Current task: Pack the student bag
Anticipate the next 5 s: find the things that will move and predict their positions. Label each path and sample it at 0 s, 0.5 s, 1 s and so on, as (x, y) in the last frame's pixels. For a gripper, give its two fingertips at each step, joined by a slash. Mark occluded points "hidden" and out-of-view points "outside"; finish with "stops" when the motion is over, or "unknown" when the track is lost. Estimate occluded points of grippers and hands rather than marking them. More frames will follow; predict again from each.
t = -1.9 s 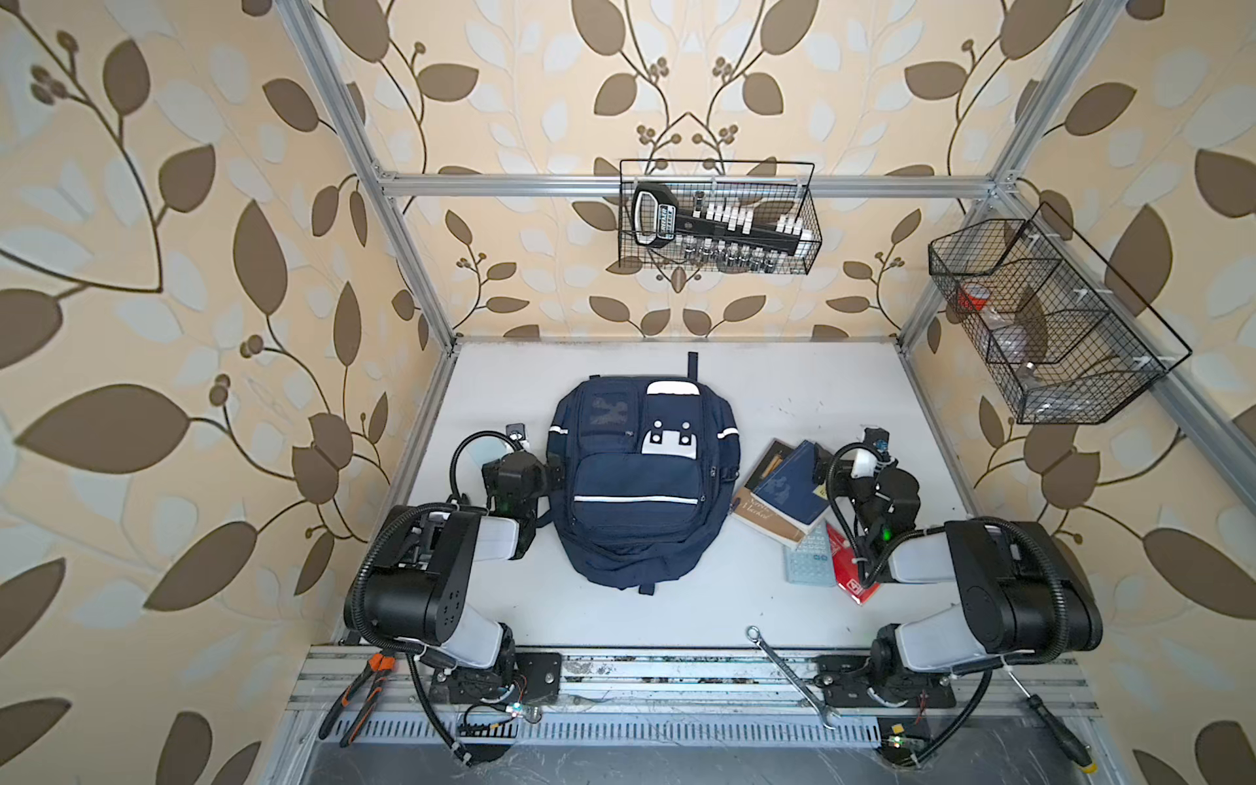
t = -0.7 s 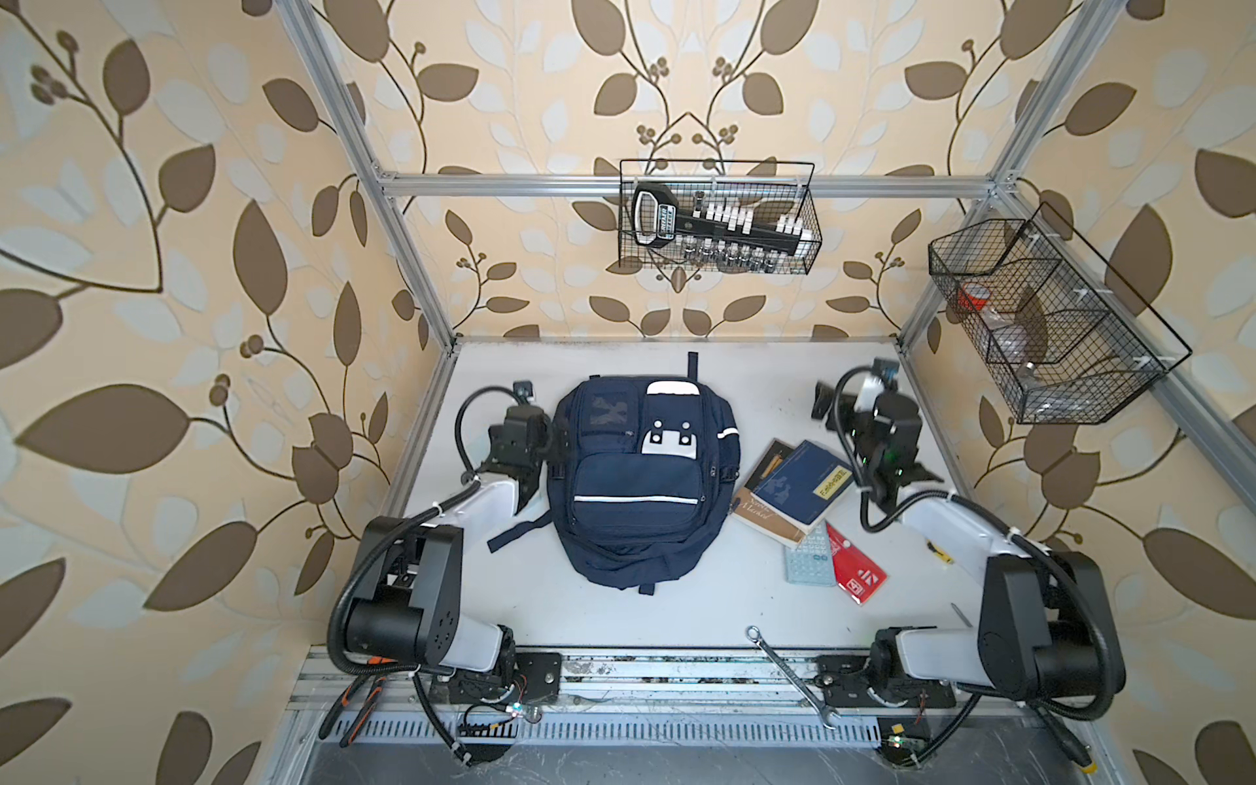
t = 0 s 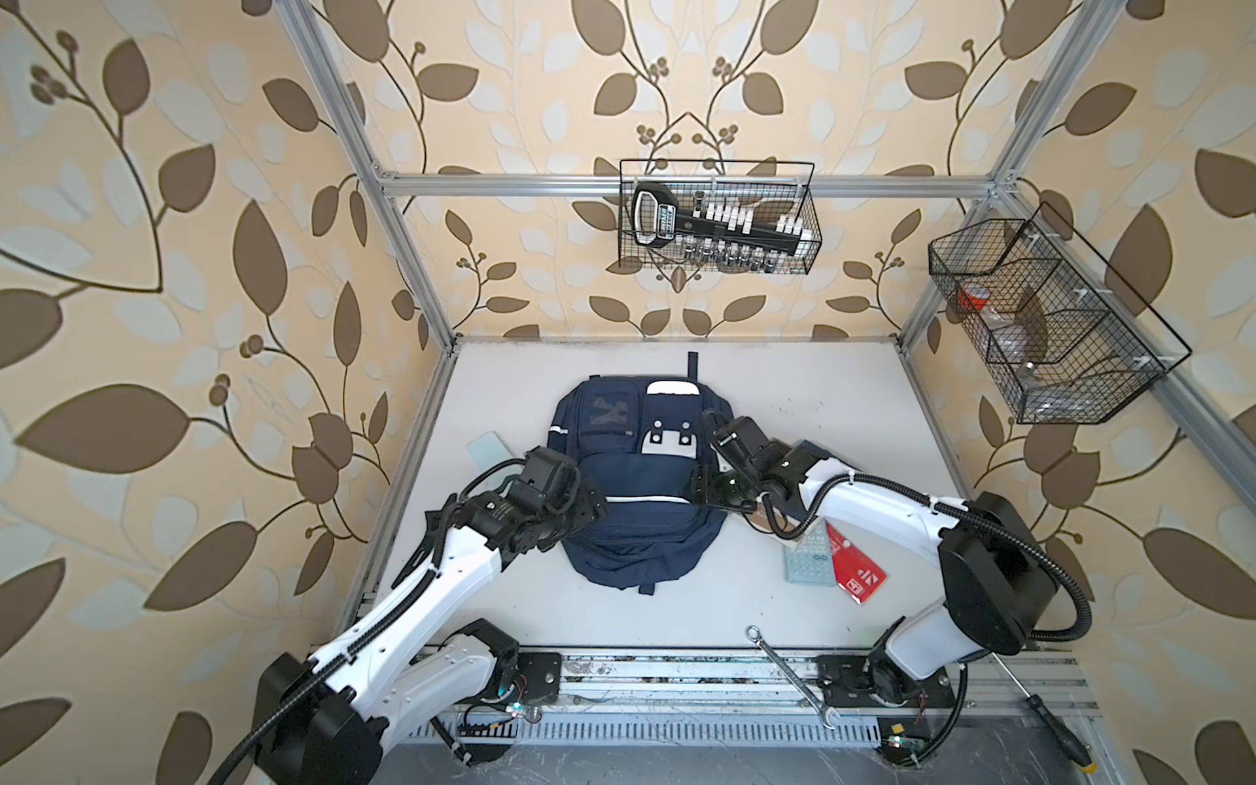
navy backpack: (640, 477) (635, 475) (642, 461) (642, 459) (642, 457) (644, 449) (644, 438) (644, 438) (645, 436) (652, 427) (654, 422)
robot's left gripper: (567, 525)/(605, 503) (573, 566)/(596, 546) (601, 447)/(602, 447) (600, 522)/(640, 501) (607, 532)/(628, 519) (592, 461)/(593, 460) (597, 532)/(632, 505) (595, 480)/(596, 480) (593, 520)/(625, 491) (609, 505)/(611, 504) (594, 483)/(616, 465)
robot's right gripper: (684, 494)/(715, 500) (689, 490)/(690, 490) (699, 450)/(704, 451) (689, 440)/(710, 446) (693, 464)/(695, 464) (700, 433)/(702, 434) (696, 418)/(697, 420) (697, 421)/(699, 422) (697, 421)/(699, 422) (697, 420)/(699, 422) (700, 418)/(726, 431)

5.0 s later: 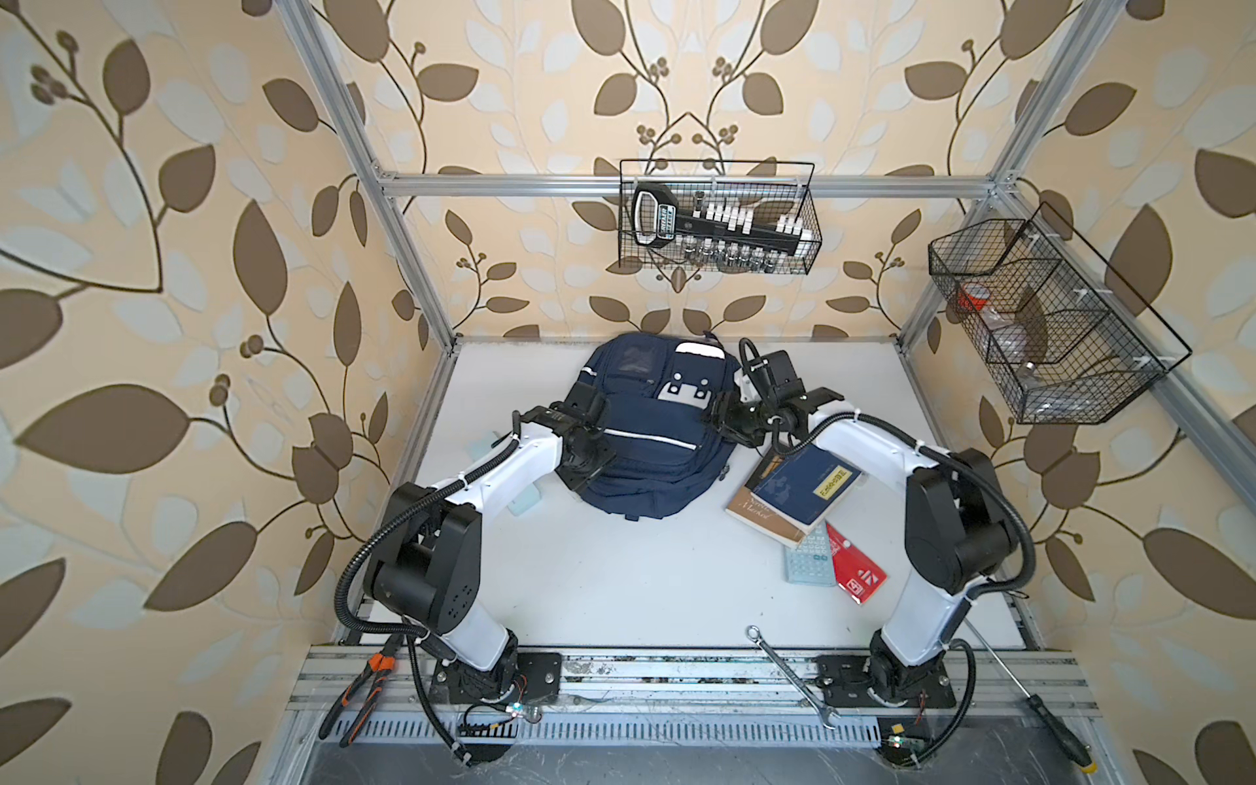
robot's left gripper: (591, 480)/(610, 464) (611, 500)/(634, 483) (638, 500)/(668, 478) (657, 479)/(692, 465) (649, 494)/(684, 474) (666, 496)/(692, 475) (667, 498)/(687, 479) (673, 479)/(674, 478) (675, 459)/(675, 459) stops
robot's right gripper: (699, 419)/(721, 431) (734, 465)/(749, 468) (732, 486)/(740, 487) (731, 482)/(739, 483) (731, 484)/(740, 486) (733, 487)/(742, 488) (734, 491)/(743, 492) (734, 491)/(742, 492) (724, 473)/(733, 474) (715, 457)/(724, 458) (709, 456)/(715, 456)

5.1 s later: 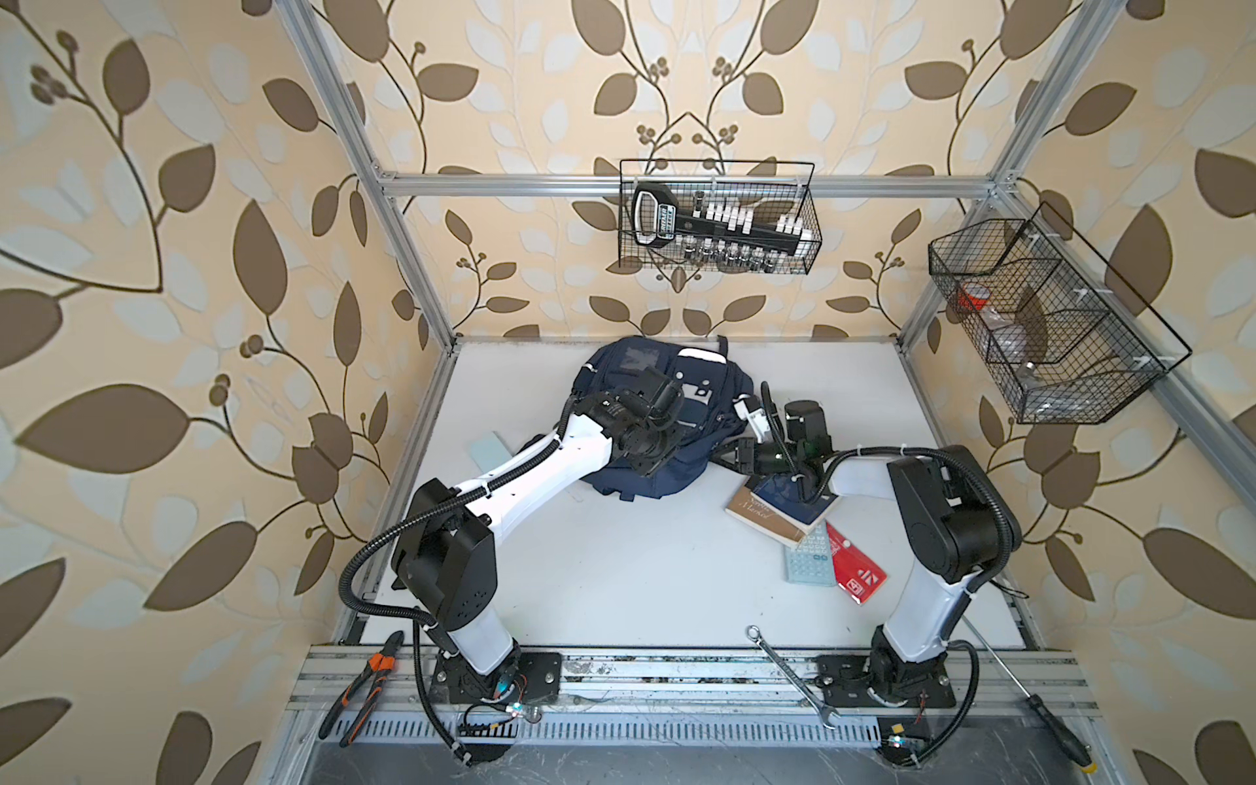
robot's left gripper: (673, 451)/(673, 451) (672, 451)/(673, 450) (671, 448)/(672, 447) (658, 448)/(659, 448) (655, 457)/(656, 457) (667, 427)/(668, 427) (669, 423)/(669, 423) (669, 421)/(670, 420) (671, 411)/(672, 411) stops
robot's right gripper: (707, 456)/(713, 457) (708, 461)/(709, 461) (728, 466)/(729, 466) (711, 422)/(734, 429) (704, 432)/(723, 446) (708, 463)/(724, 466) (705, 453)/(715, 454) (705, 447)/(711, 448) (702, 443)/(708, 444) (702, 440)/(706, 440) (703, 434)/(706, 434)

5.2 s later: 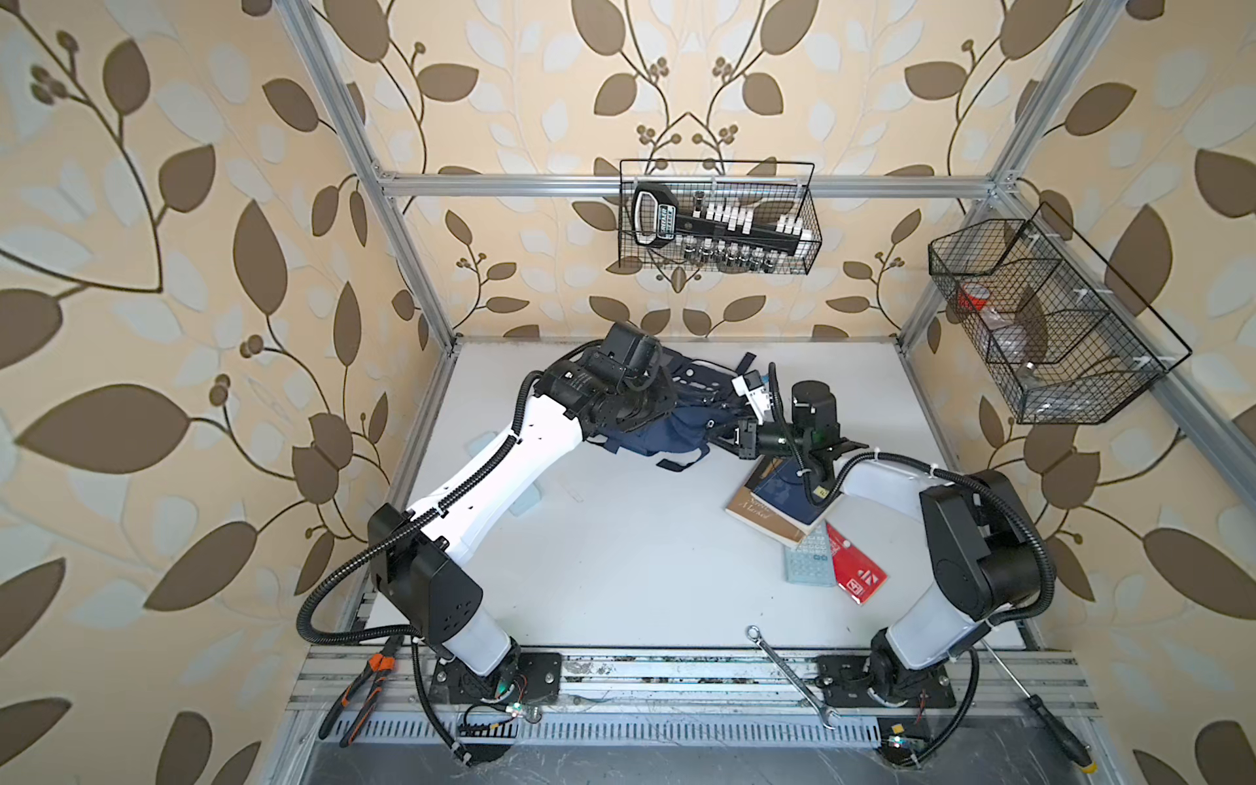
navy backpack: (661, 400) (663, 404) (684, 414) (698, 421) (699, 423) (699, 425) (699, 427) (674, 412) (660, 407) stops
robot's left gripper: (673, 405)/(674, 404) (672, 408)/(673, 407) (677, 448)/(678, 447) (628, 468)/(653, 459) (581, 469)/(607, 444) (610, 453)/(611, 452) (609, 460)/(609, 459) (622, 473)/(635, 460) (608, 484)/(625, 461) (627, 474)/(628, 473) (623, 464)/(623, 463)
robot's right gripper: (703, 434)/(704, 433) (709, 450)/(710, 450) (685, 489)/(686, 489) (681, 488)/(682, 488) (688, 495)/(689, 495) (690, 502)/(691, 502) (635, 491)/(637, 491) (691, 462)/(692, 462) (698, 465)/(700, 465) (686, 481)/(687, 481) (629, 495)/(630, 494)

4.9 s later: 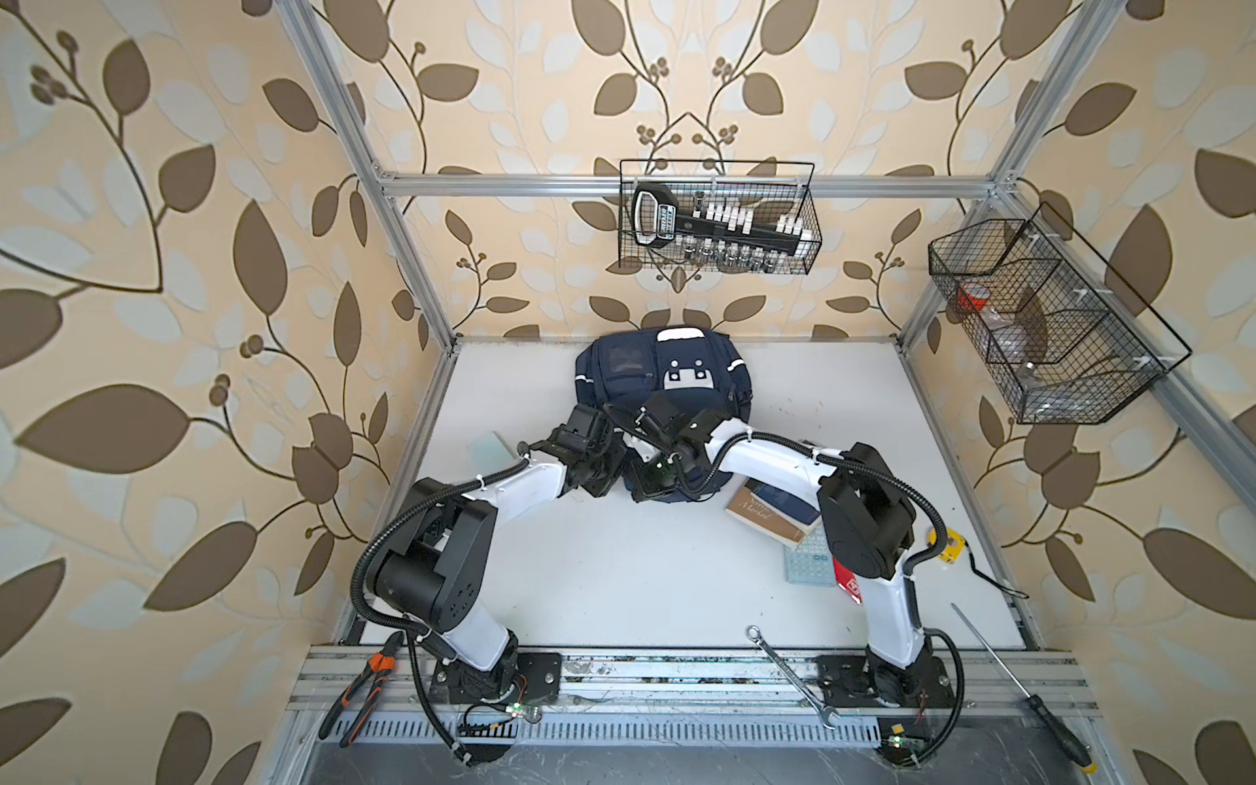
blue book with yellow label: (807, 483) (807, 483) (807, 483) (807, 483) (807, 483) (807, 483) (807, 482) (807, 481) (807, 479) (800, 473) (768, 473)
robot's left gripper: (625, 467)/(626, 466) (610, 462)/(616, 452) (613, 463)/(614, 462) (615, 461)/(616, 460) (609, 467)/(616, 457) (675, 431)/(701, 420) (678, 454)/(704, 451) (670, 451)/(702, 449) (680, 459)/(709, 464) (709, 462)/(724, 467) (713, 451)/(714, 451)
robot's right gripper: (634, 496)/(635, 496) (634, 492)/(636, 492) (634, 492)/(636, 492) (617, 485)/(618, 485) (636, 487)/(663, 482) (815, 480)/(847, 508) (812, 483)/(828, 506) (823, 486)/(828, 493) (825, 482)/(827, 485) (825, 469)/(827, 472) (791, 470)/(794, 472)

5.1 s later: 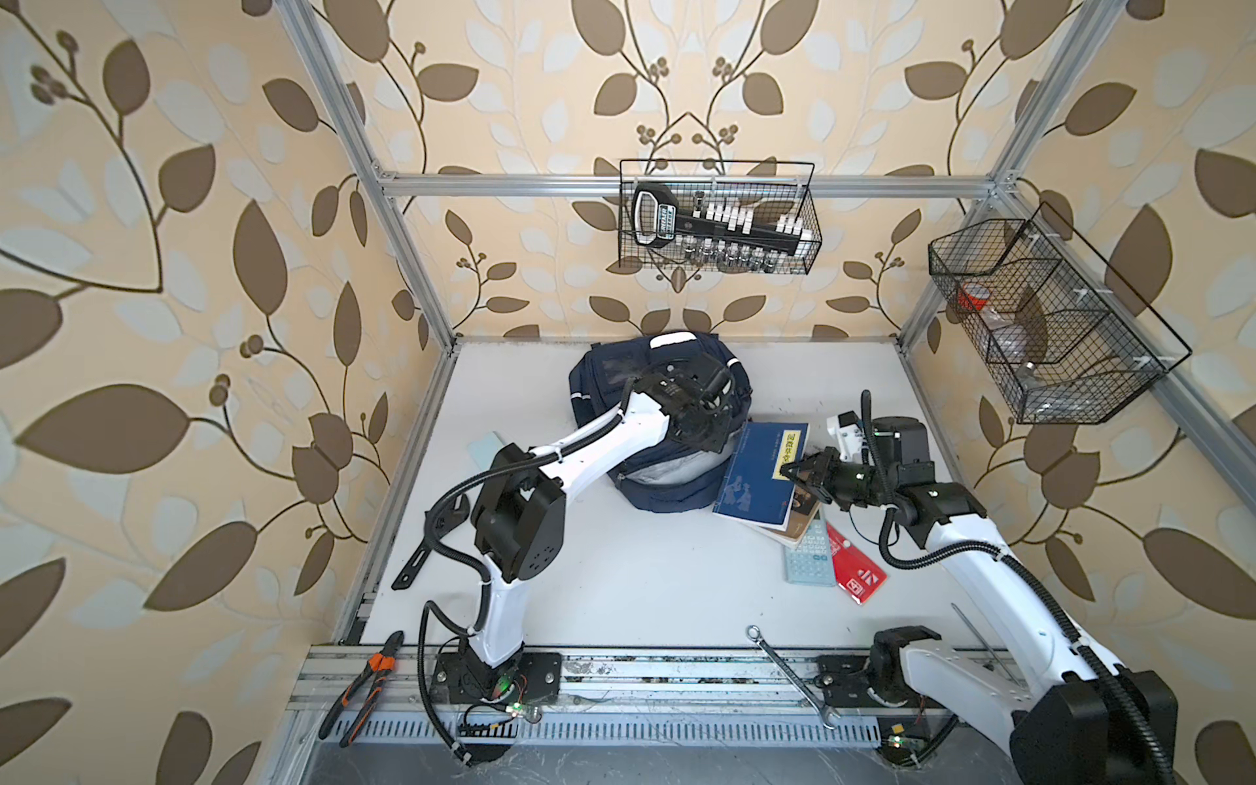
navy backpack: (663, 420) (663, 420) (665, 428) (652, 442) (644, 453) (644, 455) (645, 456) (645, 457) (641, 456) (640, 461) (640, 467)
blue book with yellow label: (761, 473) (722, 467) (689, 434) hidden hidden hidden hidden hidden hidden hidden hidden
brown and black book: (781, 491) (781, 491) (781, 491) (783, 491) (785, 491) (785, 490) (785, 489) (786, 487) (788, 479) (767, 459) (740, 436)
robot's left gripper: (714, 439)/(715, 439) (711, 404)/(712, 404) (724, 415)/(725, 415) (723, 426)/(724, 426) (707, 441)/(708, 441) (721, 431)/(739, 430) (756, 467)/(756, 467) (758, 490)/(759, 489) (750, 490)/(768, 489) (713, 386)/(750, 375) (720, 407)/(732, 397)
robot's right gripper: (782, 470)/(784, 472) (744, 463)/(745, 466) (714, 429)/(715, 432) (682, 426)/(688, 438) (758, 436)/(779, 456) (825, 472)/(844, 496) (810, 479)/(826, 501) (806, 474)/(815, 488) (810, 468)/(812, 471) (816, 399)/(818, 401) (767, 402)/(767, 403)

